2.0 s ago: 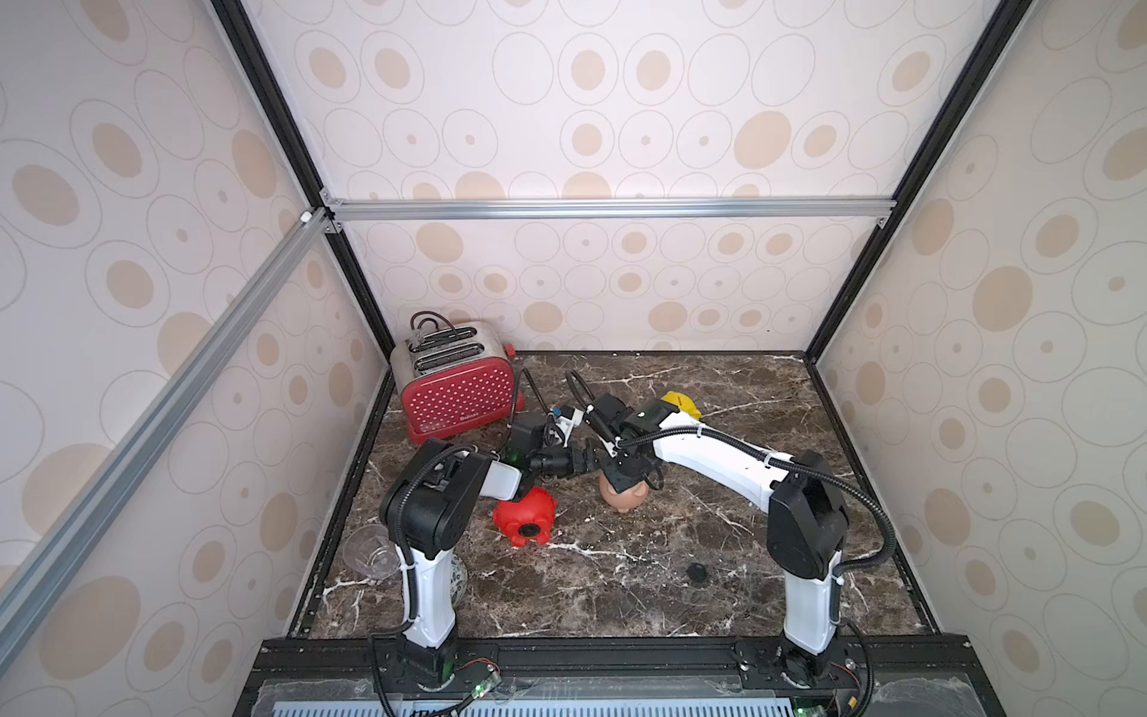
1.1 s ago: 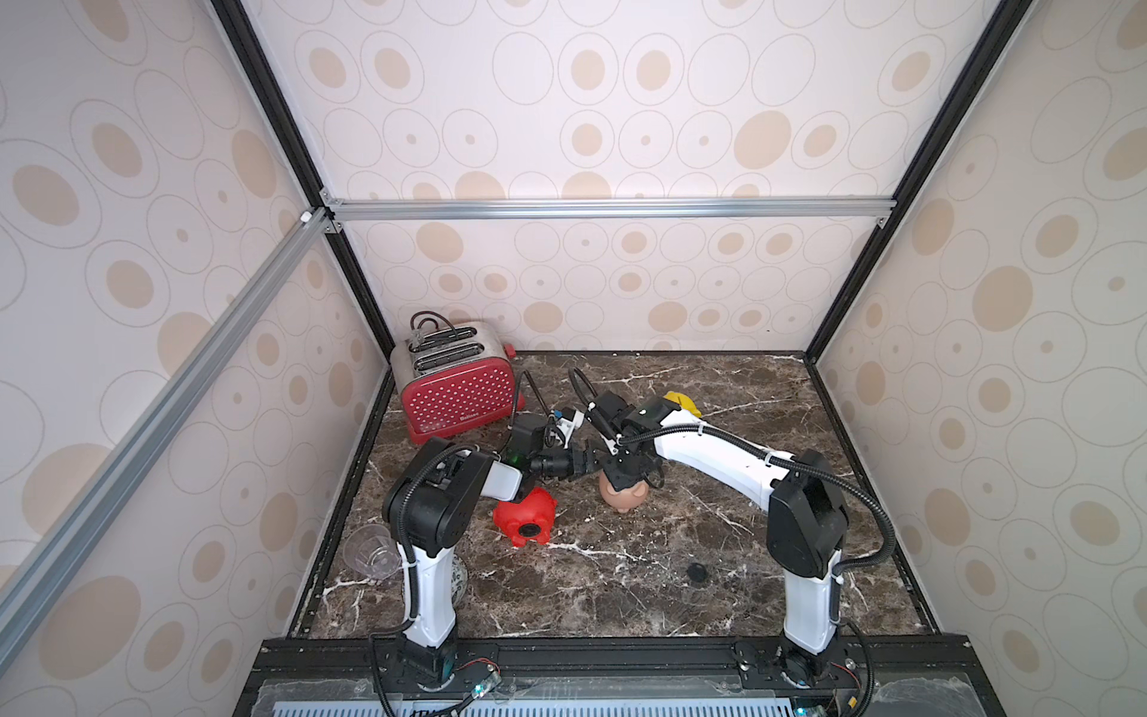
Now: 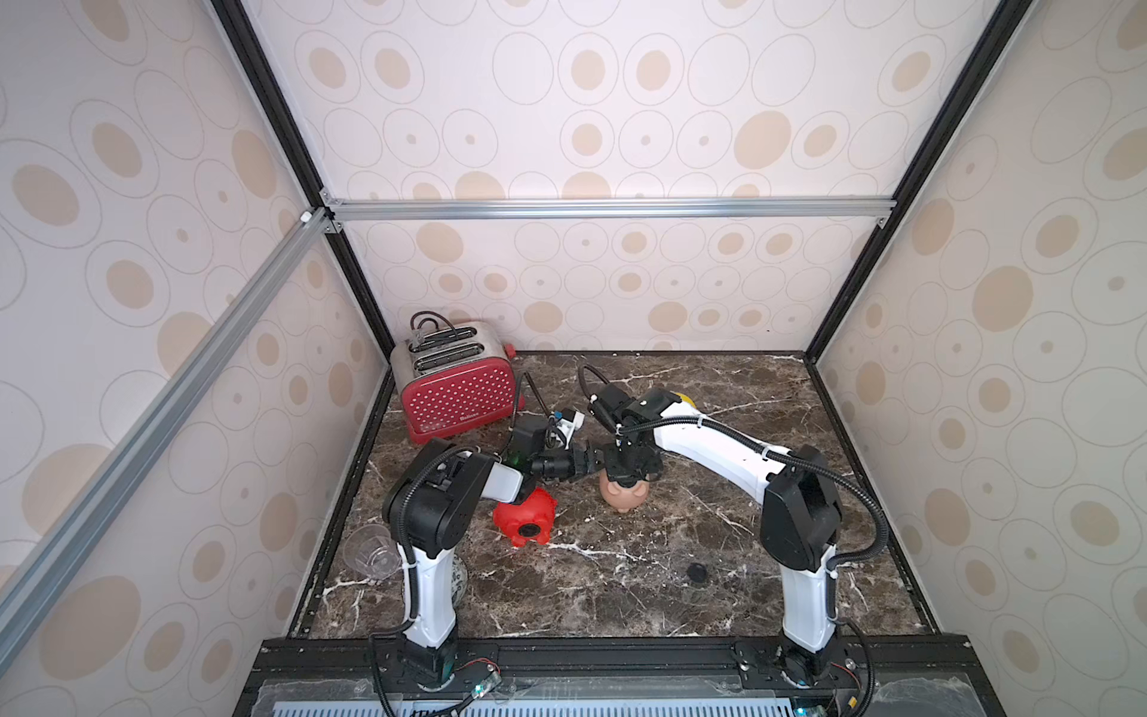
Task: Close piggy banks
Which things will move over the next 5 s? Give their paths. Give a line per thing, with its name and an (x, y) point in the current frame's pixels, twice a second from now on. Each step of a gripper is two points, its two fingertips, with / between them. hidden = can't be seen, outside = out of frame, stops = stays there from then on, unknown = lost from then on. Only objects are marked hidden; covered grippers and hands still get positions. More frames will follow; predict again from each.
robot's left gripper: (602, 466)/(620, 458) (602, 466)/(620, 458) (602, 466)/(620, 458) (601, 464)/(622, 455) (600, 457)/(623, 447) (593, 440)/(620, 434) (609, 412)/(640, 406) (622, 407)/(657, 400) (640, 409)/(675, 403) (646, 421)/(679, 412) (651, 413)/(684, 404)
robot's right gripper: (625, 477)/(625, 477) (625, 477)/(625, 477) (625, 476)/(625, 476) (623, 474)/(629, 474) (625, 467)/(632, 468) (637, 448)/(654, 449) (690, 416)/(728, 429) (698, 400)/(712, 426) (698, 399)/(705, 426) (695, 397)/(698, 425) (686, 398)/(687, 425)

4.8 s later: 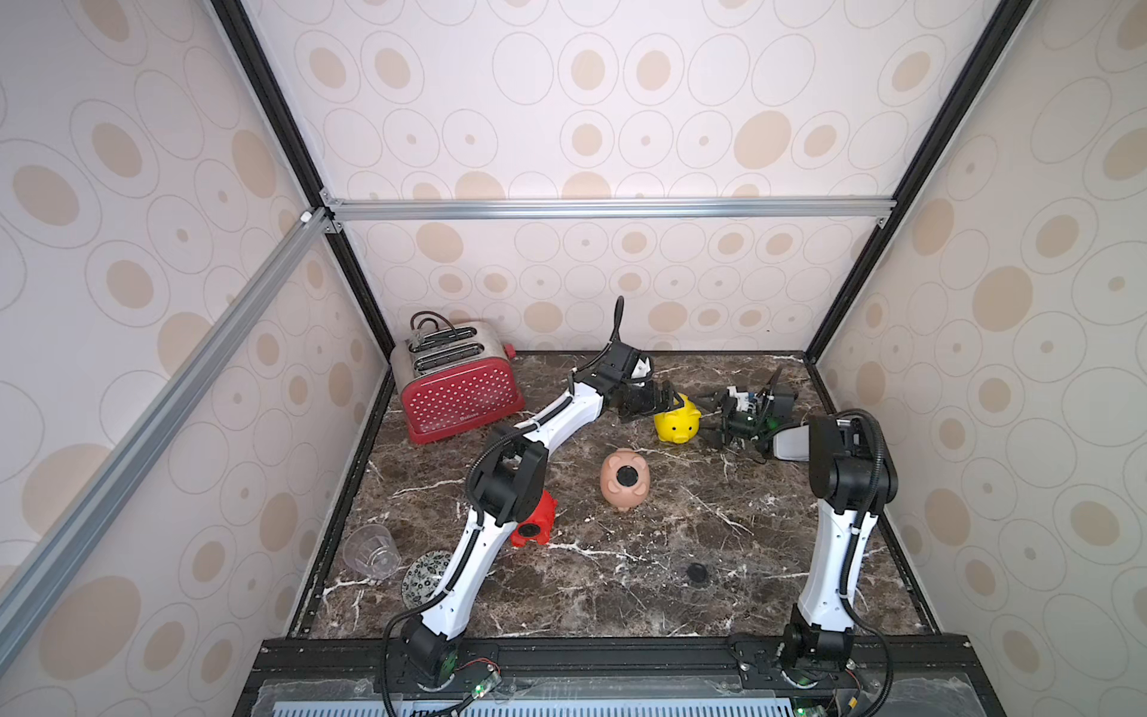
robot's left gripper: (650, 413)/(683, 404) (654, 417)/(684, 408) (656, 414)/(681, 407) (656, 413)/(680, 406) (655, 410)/(678, 403) (648, 412)/(670, 405) (646, 412)/(668, 405) (650, 413)/(670, 404) (650, 410)/(669, 401) (649, 409)/(668, 400) (643, 402)/(661, 394)

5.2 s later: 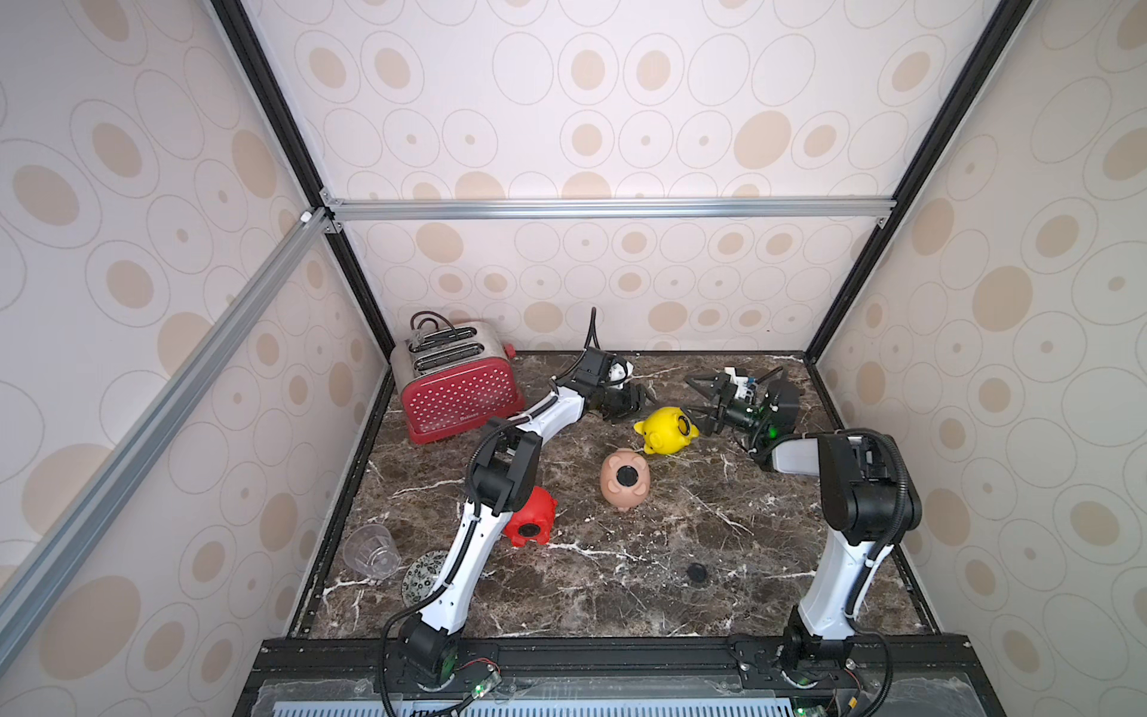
yellow piggy bank: (665, 430) (676, 446) (668, 445) (660, 443) (660, 443) (660, 443) (660, 443) (667, 458) stops
robot's left gripper: (641, 414)/(660, 406) (645, 427)/(663, 419) (641, 427)/(659, 420) (631, 408)/(651, 402) (618, 419)/(636, 415) (635, 430)/(653, 429) (641, 434)/(657, 434) (641, 438)/(657, 438) (641, 438)/(657, 438) (639, 436)/(656, 437) (664, 474)/(681, 478)
robot's right gripper: (684, 381)/(680, 407) (683, 390)/(685, 415) (694, 402)/(712, 424) (692, 422)/(714, 444) (680, 394)/(698, 408) (649, 394)/(668, 403) (650, 409)/(670, 415) (662, 430)/(684, 436) (683, 438)/(703, 447) (683, 426)/(704, 435) (670, 425)/(688, 432)

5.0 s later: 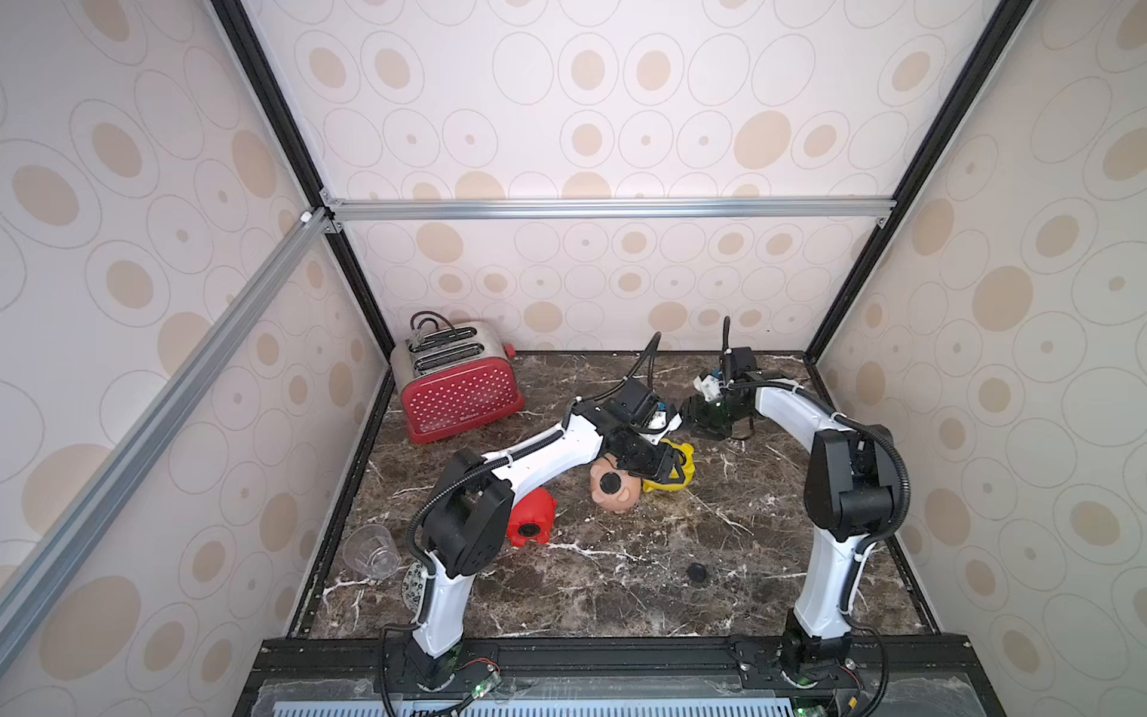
robot's left gripper: (664, 474)/(681, 478) (663, 479)/(681, 483) (659, 480)/(677, 483) (653, 453)/(671, 455) (648, 451)/(667, 453) (644, 447)/(665, 449) (639, 435)/(661, 438) (610, 415)/(633, 420) (557, 443)/(583, 449) (542, 441)/(569, 447) (538, 444)/(567, 450)
robot's right gripper: (670, 425)/(688, 432) (669, 439)/(685, 445) (680, 445)/(697, 451) (689, 466)/(707, 472) (688, 469)/(707, 475) (688, 457)/(708, 464) (707, 446)/(731, 452) (705, 499)/(726, 499) (690, 557)/(707, 552) (694, 577)/(706, 573) (696, 574)/(704, 572)

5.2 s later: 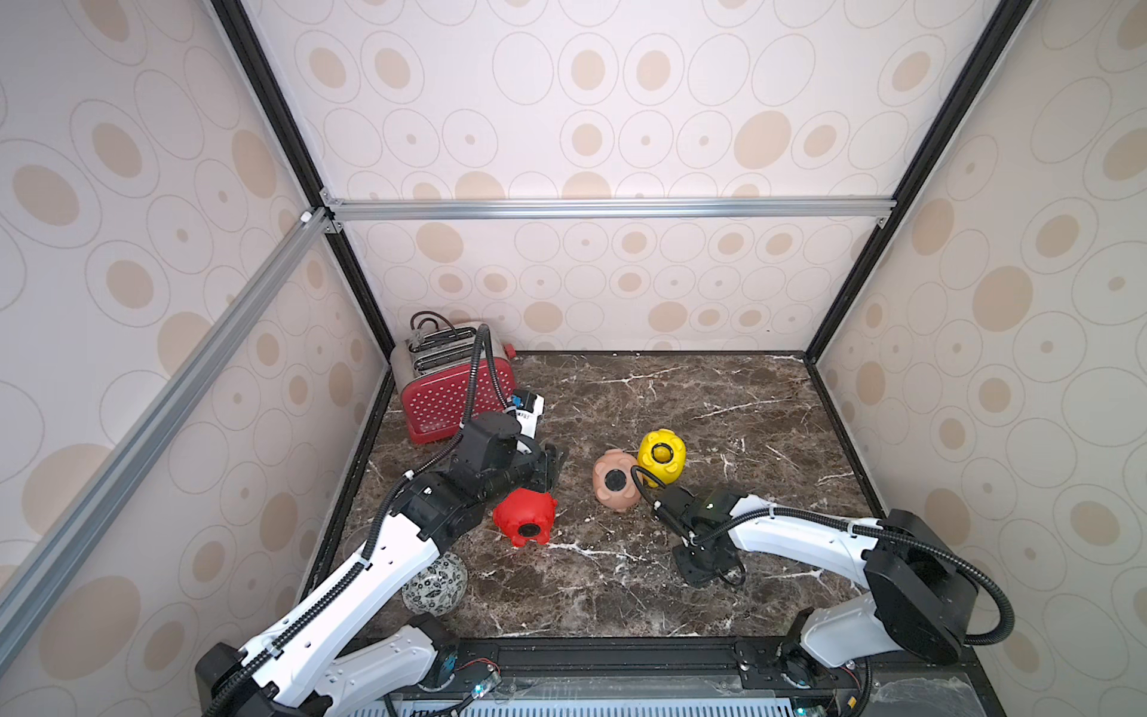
robot's left gripper: (538, 444)/(566, 451) (536, 444)/(565, 450) (533, 445)/(562, 451) (533, 445)/(562, 451) (533, 445)/(562, 451) (534, 446)/(563, 452) (535, 446)/(564, 453) (537, 444)/(565, 450) (566, 445)/(591, 450) (580, 430)/(601, 430) (590, 441)/(609, 440)
robot's right gripper: (696, 574)/(703, 572) (695, 574)/(701, 571) (693, 574)/(697, 572) (687, 562)/(687, 562) (665, 546)/(665, 546) (661, 548)/(667, 547) (664, 547)/(664, 547) (677, 515)/(677, 515) (702, 472)/(702, 472) (675, 445)/(675, 445) (664, 447)/(664, 447)

